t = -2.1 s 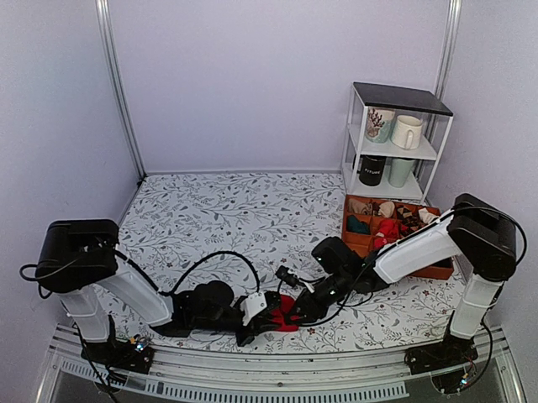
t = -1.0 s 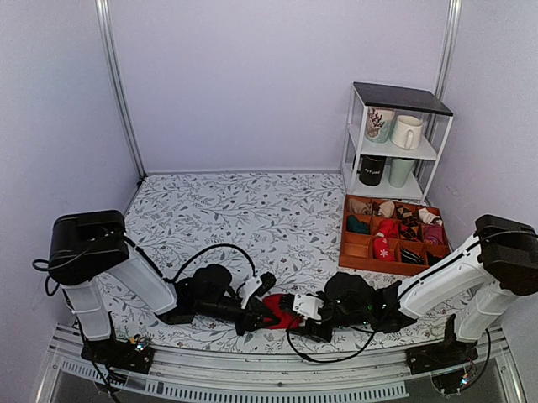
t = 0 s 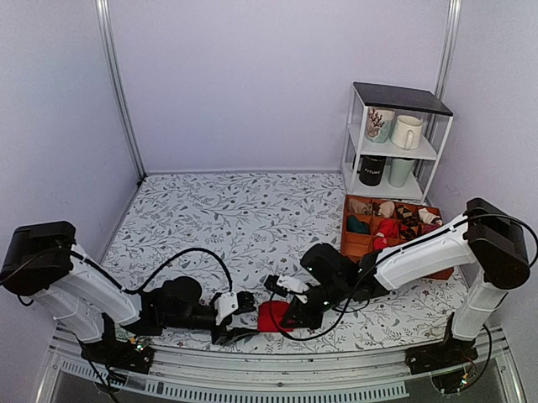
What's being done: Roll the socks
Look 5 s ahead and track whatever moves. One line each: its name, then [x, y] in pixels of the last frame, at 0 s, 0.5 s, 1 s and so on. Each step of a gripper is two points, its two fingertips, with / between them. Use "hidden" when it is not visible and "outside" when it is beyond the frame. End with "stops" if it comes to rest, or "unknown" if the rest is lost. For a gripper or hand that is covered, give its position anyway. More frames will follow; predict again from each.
robot's left gripper: [255, 310]/[259, 333] [268, 321]/[269, 333] [270, 323]/[271, 338] [274, 329]/[275, 332] [277, 331]/[278, 333] [277, 331]/[278, 334] [259, 319]/[263, 336] [264, 319]/[267, 338] [265, 323]/[267, 338] [268, 329]/[269, 330] [275, 325]/[275, 327]
robot's right gripper: [282, 326]/[283, 322] [280, 327]/[282, 324] [281, 328]/[282, 325] [288, 327]/[293, 316] [288, 340]/[289, 317] [285, 334]/[286, 322] [280, 329]/[281, 324] [277, 330]/[279, 327] [278, 331]/[280, 328] [278, 332]/[280, 328] [293, 325]/[298, 309]

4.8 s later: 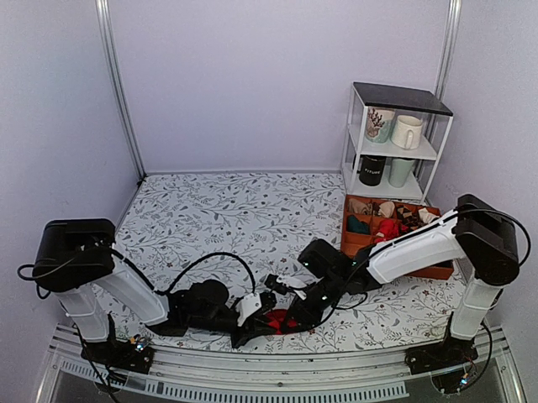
red socks: [282, 322] [286, 321] [285, 322] [285, 322] [287, 322] [287, 322] [287, 322] [288, 322] [291, 323] [293, 324] [308, 279]
robot's left gripper: [274, 326]/[274, 328] [279, 325]/[279, 327] [279, 326]/[279, 328] [279, 326]/[279, 327] [280, 326]/[281, 328] [281, 326]/[281, 328] [281, 326]/[282, 328] [281, 326]/[282, 328] [282, 327]/[282, 329] [283, 326]/[283, 328] [257, 303]/[268, 330]
robot's right gripper: [281, 331]/[286, 322] [290, 325]/[294, 301] [284, 332]/[289, 310] [282, 327]/[291, 304] [285, 324]/[295, 299] [285, 328]/[292, 310] [294, 328]/[305, 306] [291, 329]/[302, 309] [292, 330]/[298, 318] [294, 326]/[295, 324] [308, 288]/[310, 287]

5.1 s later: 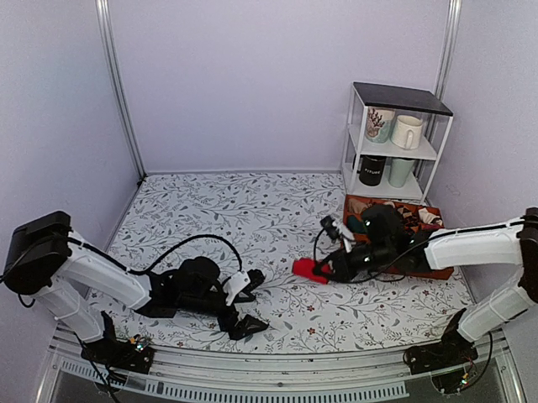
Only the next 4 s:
red socks: [311, 270] [353, 235] [359, 244] [356, 245] [355, 245] [359, 248] stops
robot's left gripper: [254, 298]/[267, 326] [243, 278]/[259, 307] [240, 283]/[254, 311] [239, 285]/[253, 314] [240, 281]/[252, 312] [239, 280]/[252, 311] [239, 281]/[252, 311] [237, 280]/[251, 311] [233, 278]/[249, 308]
robot's right gripper: [315, 269]/[317, 268] [357, 235]/[360, 234] [361, 244]/[365, 244] [356, 247]/[360, 247] [354, 248]/[362, 249] [356, 245]/[370, 246] [363, 234]/[363, 234] [363, 253]/[364, 253] [356, 219]/[384, 219]

